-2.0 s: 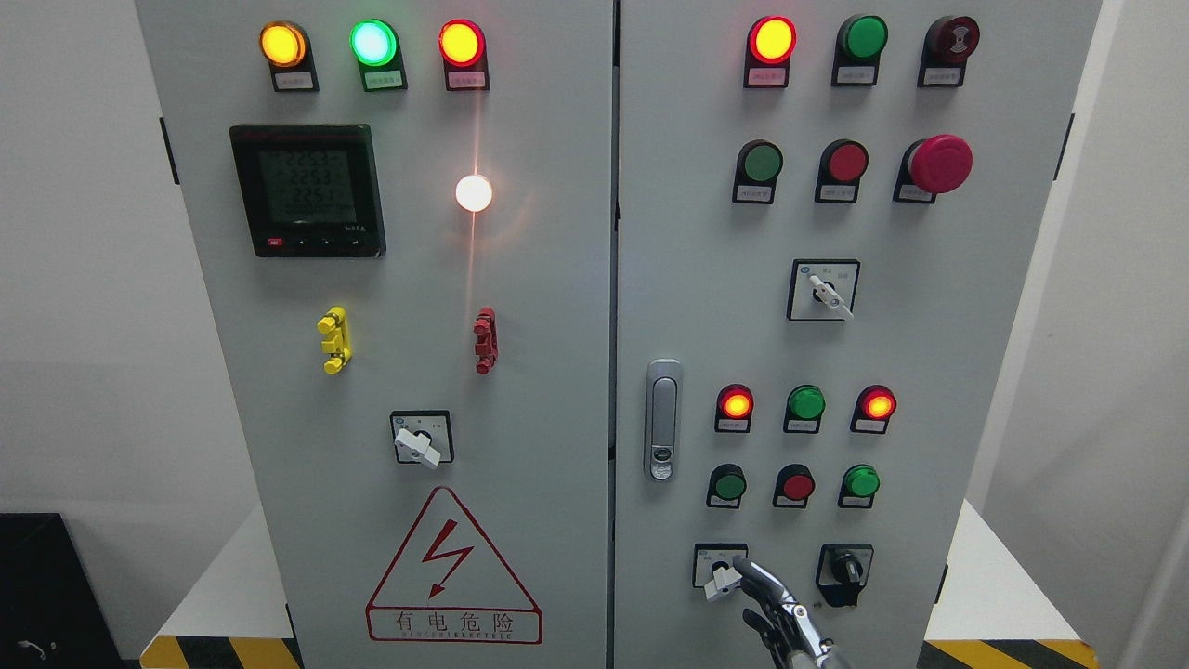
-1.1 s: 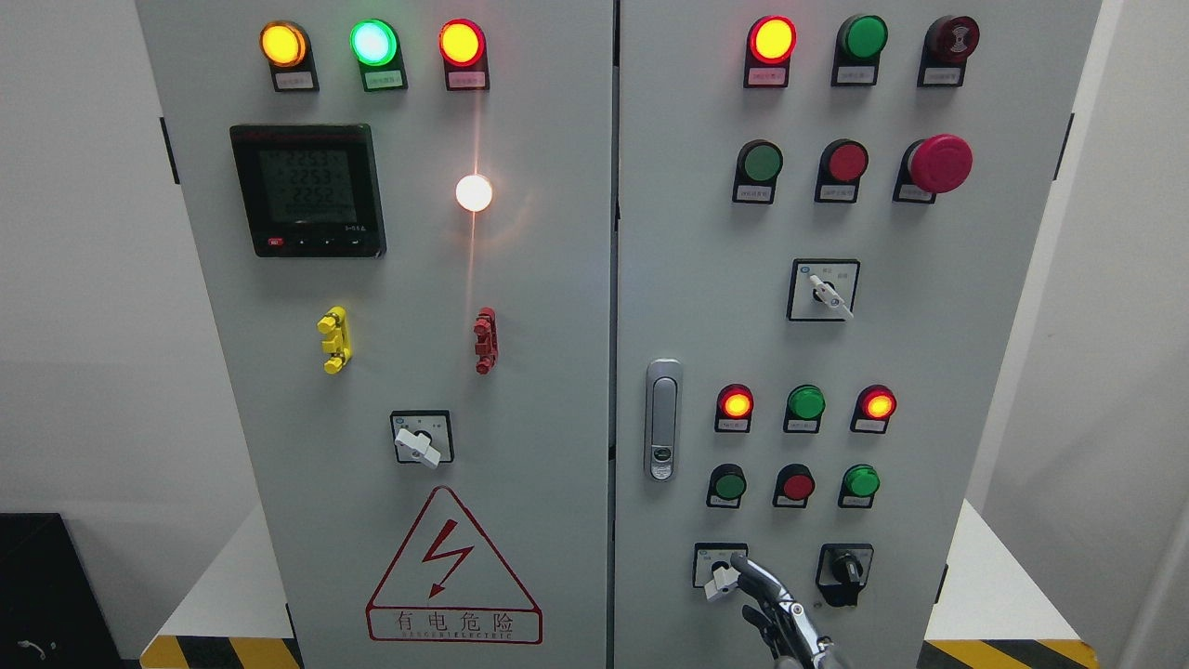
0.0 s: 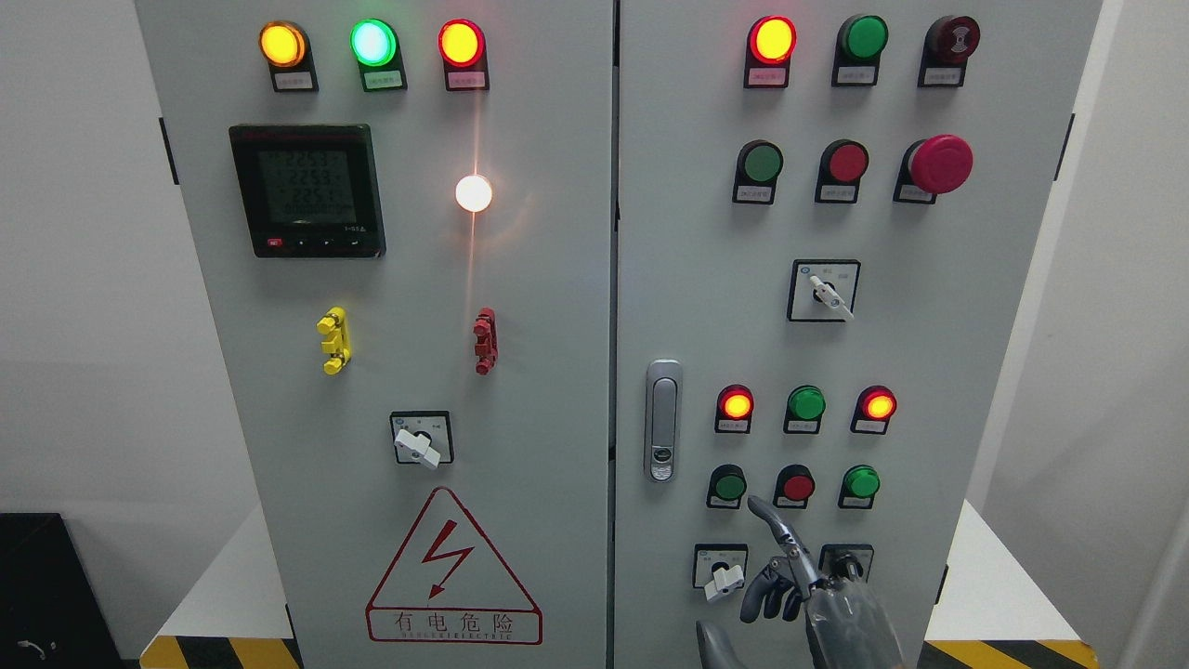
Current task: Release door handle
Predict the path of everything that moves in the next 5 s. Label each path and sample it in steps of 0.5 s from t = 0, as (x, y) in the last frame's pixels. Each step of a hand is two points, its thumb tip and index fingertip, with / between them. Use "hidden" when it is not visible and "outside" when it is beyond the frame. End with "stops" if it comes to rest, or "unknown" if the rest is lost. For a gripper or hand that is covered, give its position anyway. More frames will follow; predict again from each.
robot hand: (702, 624)/(750, 500) (669, 602)/(714, 479) (649, 587)/(692, 469) (635, 576)/(675, 464) (626, 570)/(665, 461) (622, 564)/(660, 457) (622, 557)/(660, 452) stops

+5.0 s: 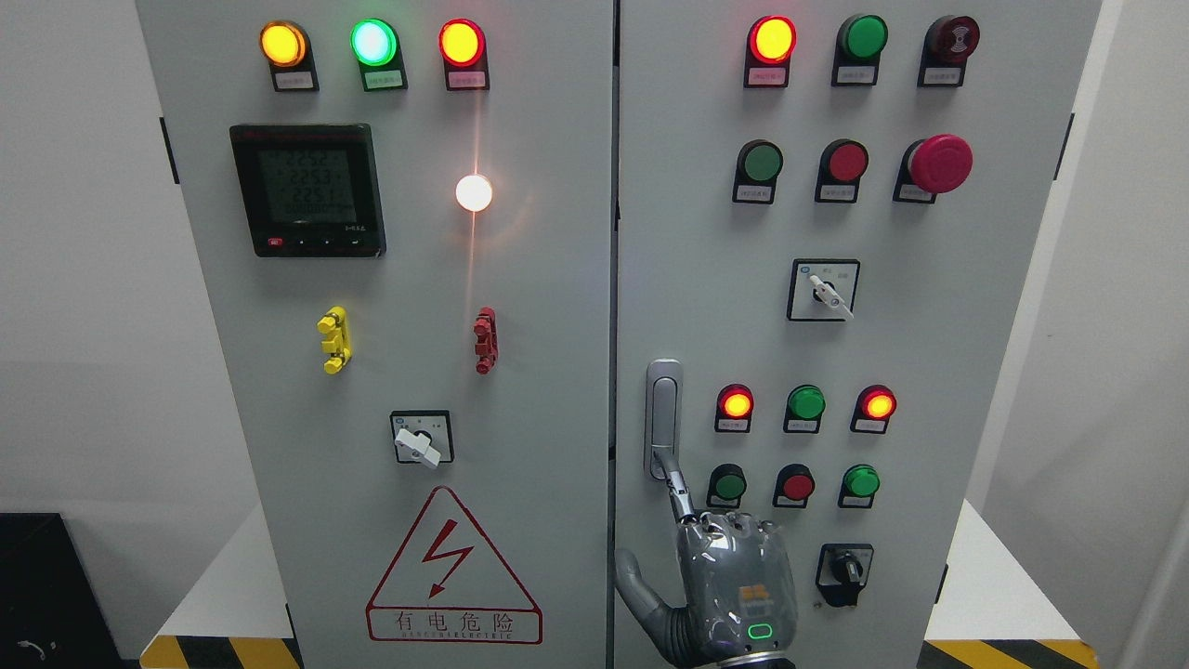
robot hand: (622, 550)/(660, 450) (622, 550)/(660, 448) (624, 553)/(660, 448) (624, 556)/(660, 450) (624, 560)/(661, 452) (624, 561)/(661, 453) (624, 563)/(661, 456) (624, 566)/(662, 458) stops

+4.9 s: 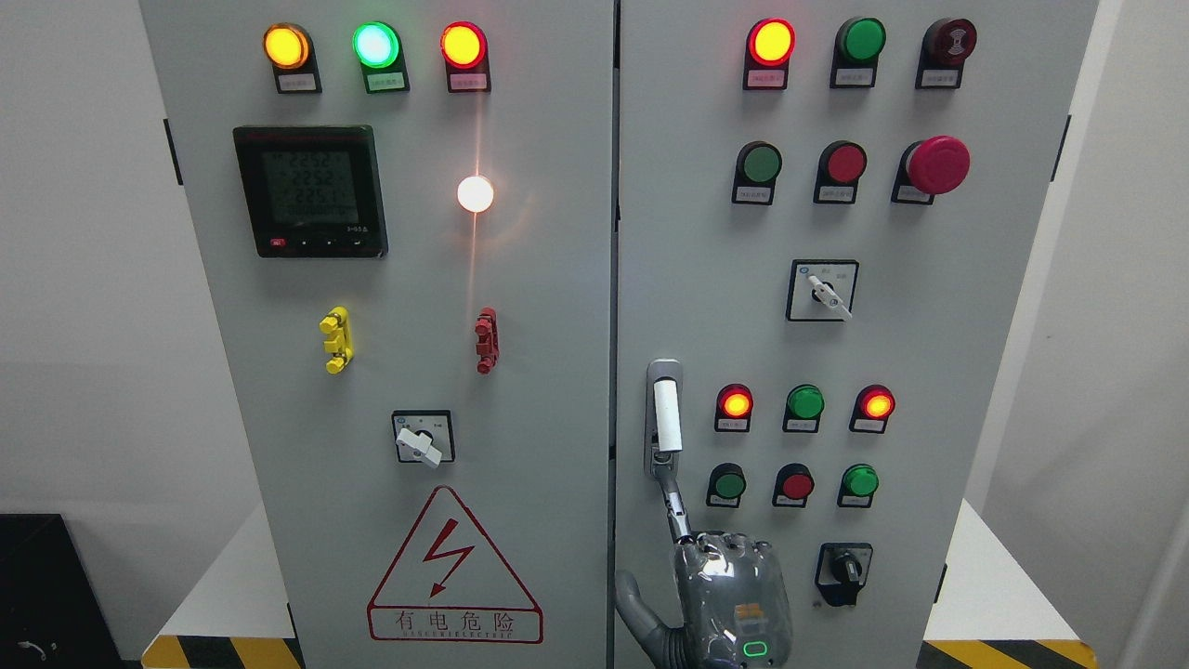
robot hand: (621, 574)/(661, 461) (622, 574)/(661, 461) (624, 574)/(663, 461) (626, 569)/(665, 460) (627, 563)/(666, 459) (629, 559)/(668, 473) (630, 559)/(670, 507) (631, 559)/(676, 534) (628, 558)/(692, 528) (625, 543)/(696, 523) (625, 515)/(693, 512)

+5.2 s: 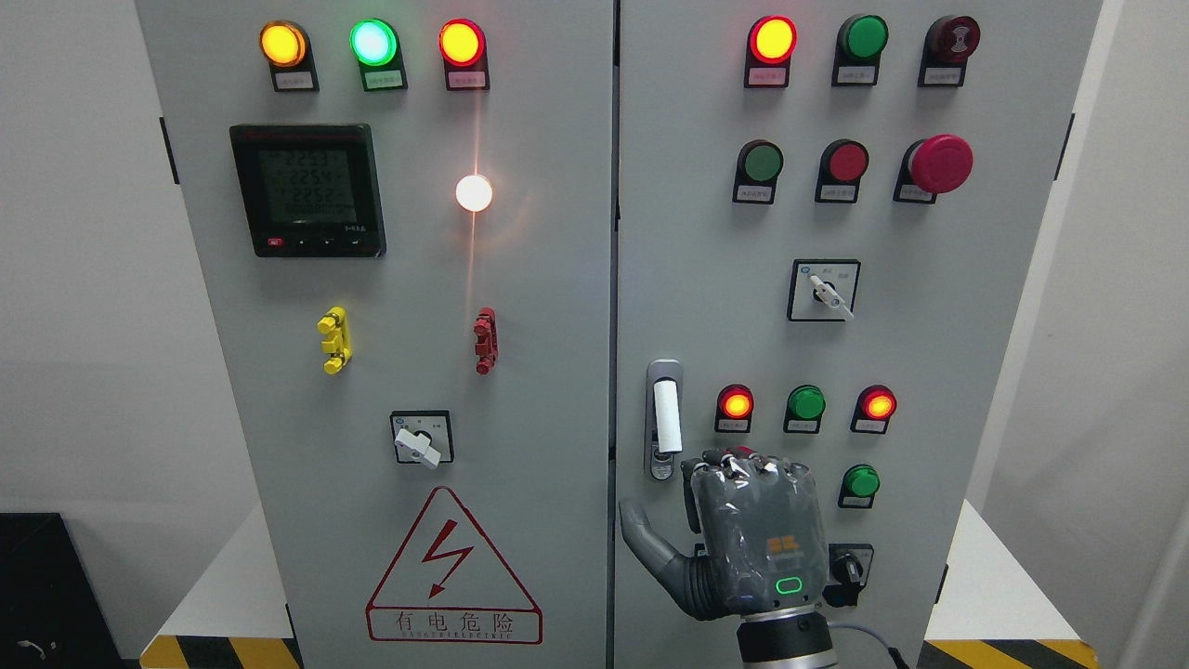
robot hand: (626, 502)/(691, 505) (629, 486)/(692, 501) (632, 473)/(697, 495) (636, 466)/(700, 491) (637, 460)/(700, 489) (636, 455)/(697, 484) (638, 450)/(698, 481) (641, 447)/(699, 479) (644, 444)/(701, 478) stops

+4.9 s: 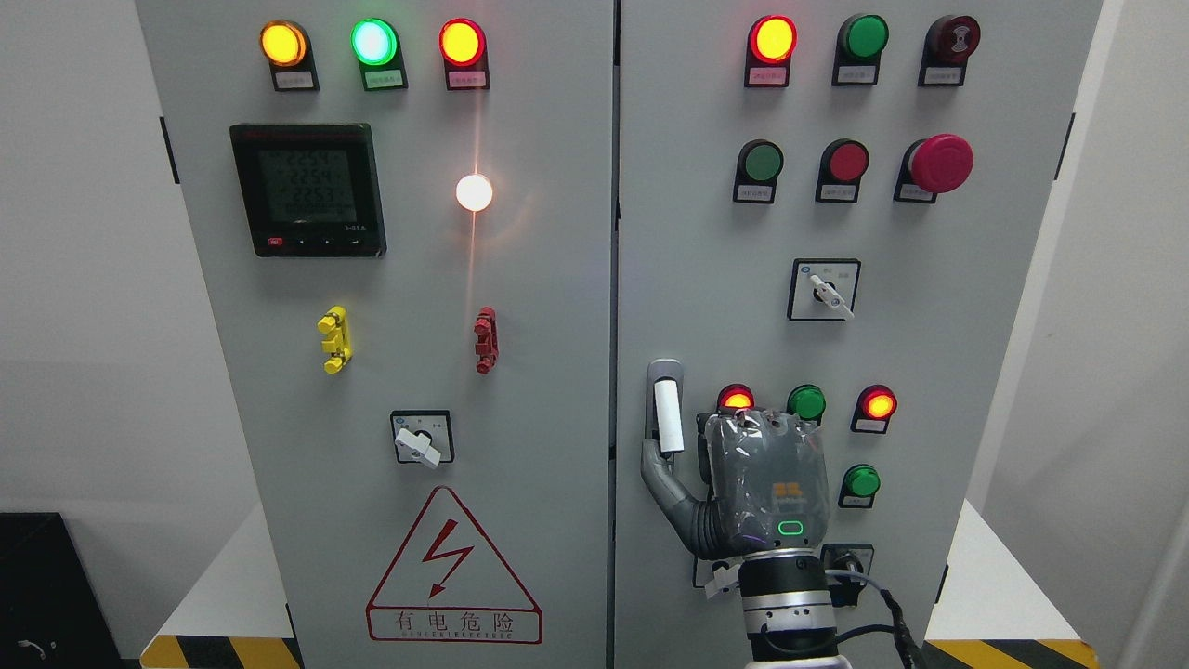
robot hand: (648, 440)/(704, 478) (651, 439)/(707, 478) (652, 439)/(708, 478) (655, 438)/(710, 477) (658, 438)/(713, 477) (661, 437)/(716, 476) (665, 435)/(720, 474) (670, 434)/(725, 473) (674, 433)/(728, 472) (677, 433)/(730, 472) (684, 430)/(736, 469)

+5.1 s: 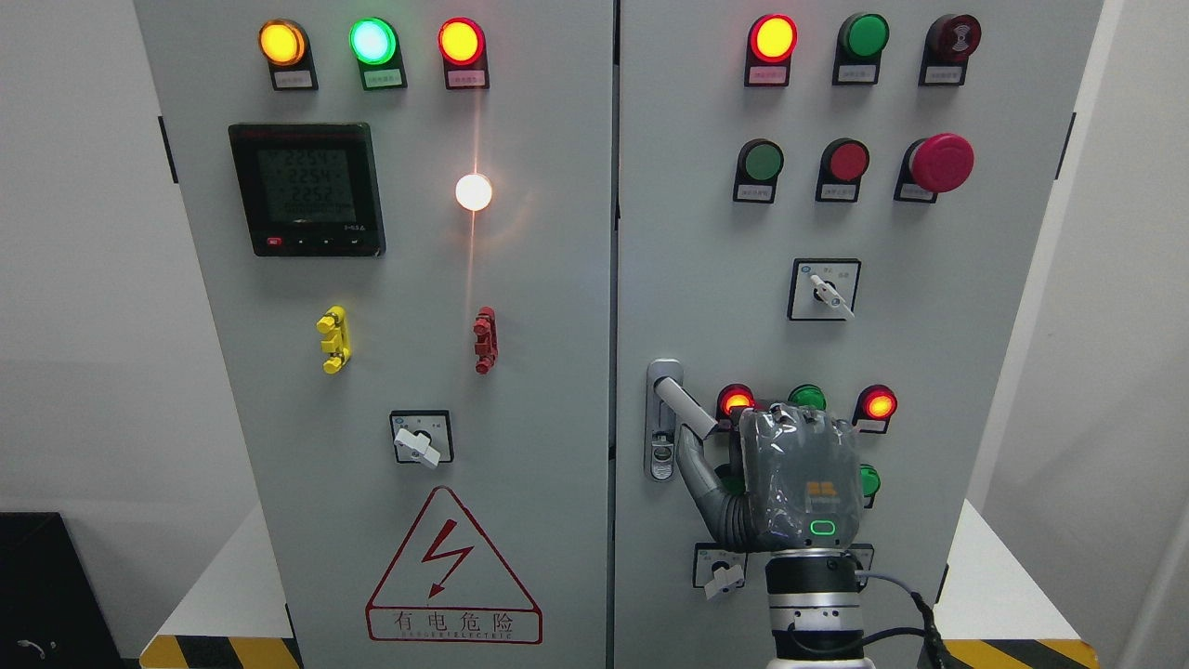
robot hand: (686, 429)/(738, 468) (689, 427)/(739, 468) (693, 427)/(743, 466) (697, 427)/(747, 466) (700, 426)/(750, 465) (702, 424)/(752, 465) (702, 424)/(752, 463) (703, 421)/(752, 462) stops

